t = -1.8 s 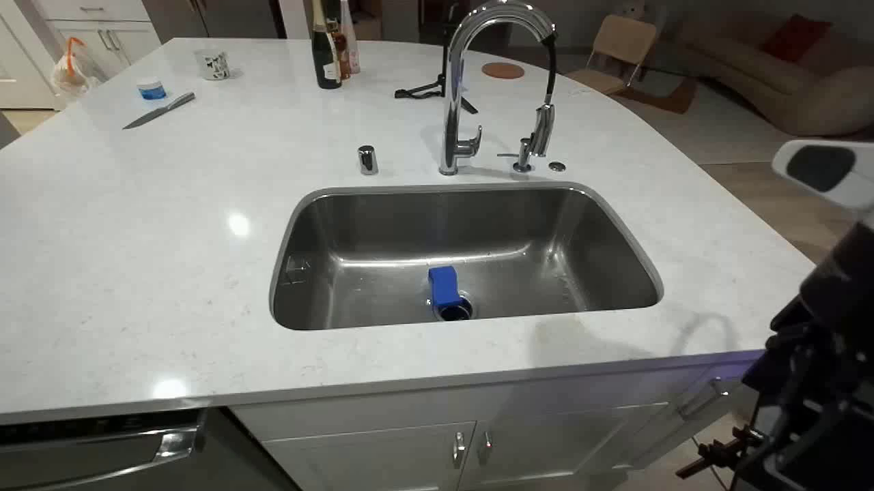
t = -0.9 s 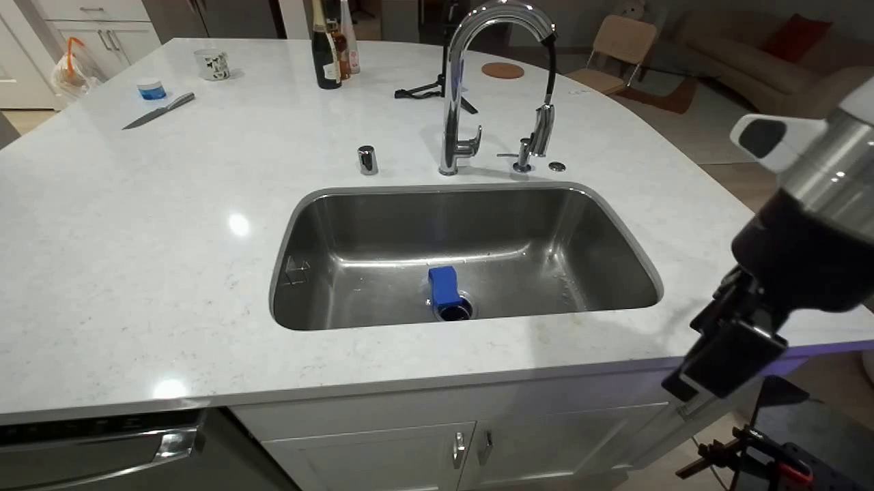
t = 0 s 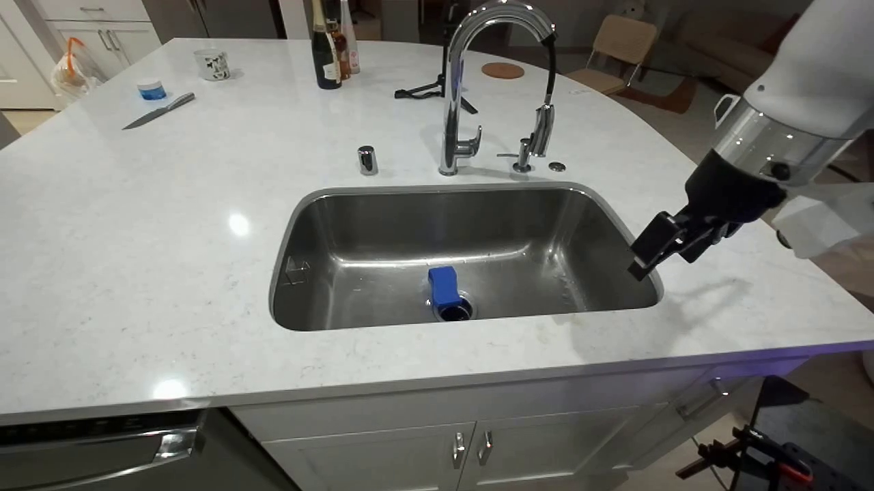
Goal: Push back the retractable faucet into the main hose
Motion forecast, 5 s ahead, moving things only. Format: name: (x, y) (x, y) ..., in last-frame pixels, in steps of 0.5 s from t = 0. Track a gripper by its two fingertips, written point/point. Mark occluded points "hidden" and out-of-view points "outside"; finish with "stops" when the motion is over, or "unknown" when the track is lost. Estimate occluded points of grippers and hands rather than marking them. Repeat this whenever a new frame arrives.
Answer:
gripper: (680, 258)/(635, 276) (705, 228)/(664, 237) (693, 190)/(661, 205) (642, 170)/(615, 186) (584, 165)/(563, 179) (558, 156)/(542, 171) (535, 153)/(522, 169) (537, 142)/(523, 160) (533, 137)/(518, 153) (527, 146)/(515, 155) (524, 146)/(515, 153)

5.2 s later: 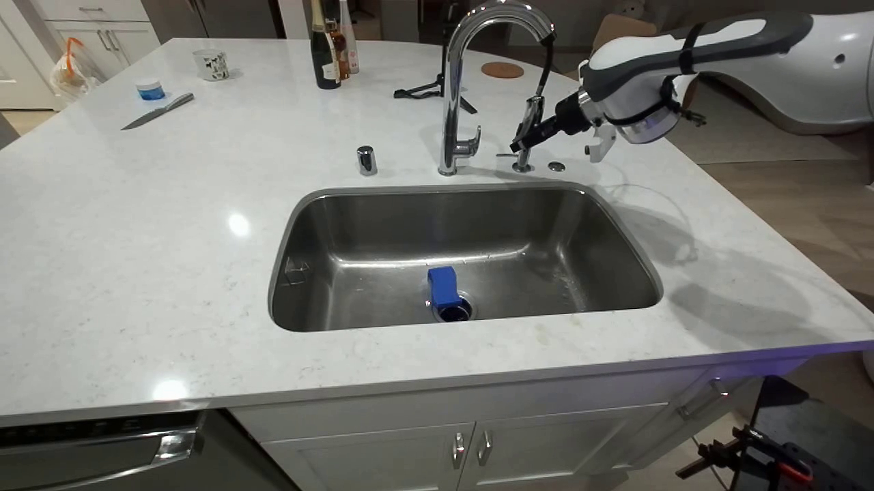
chrome faucet spray head: (530, 120) (535, 103) (542, 94) (546, 84) (549, 70) stops
gripper: (523, 143)/(514, 150) (527, 127)/(519, 135) (539, 120)/(530, 129) (542, 111)/(533, 120) (546, 96)/(537, 104) (549, 92)/(539, 103) (555, 65)/(536, 83) (577, 49)/(551, 71) (591, 36)/(558, 67) (592, 43)/(562, 74) (576, 66)/(558, 88)

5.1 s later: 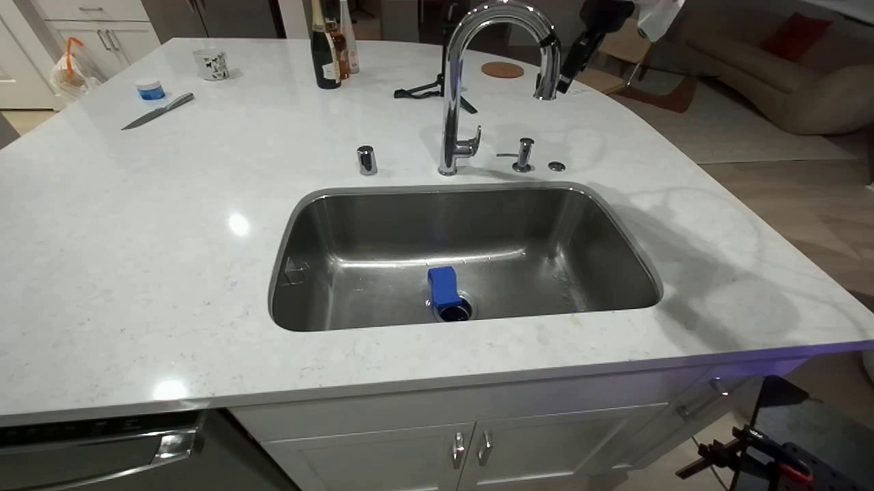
gripper: (577, 68)/(561, 89) (577, 84)/(576, 101) (554, 117)/(559, 130) (533, 114)/(541, 125) (540, 110)/(543, 121) (548, 104)/(544, 112) (568, 113)/(559, 125) (585, 129)/(575, 147) (573, 148)/(558, 173) (540, 177)/(516, 207) (543, 176)/(519, 205)

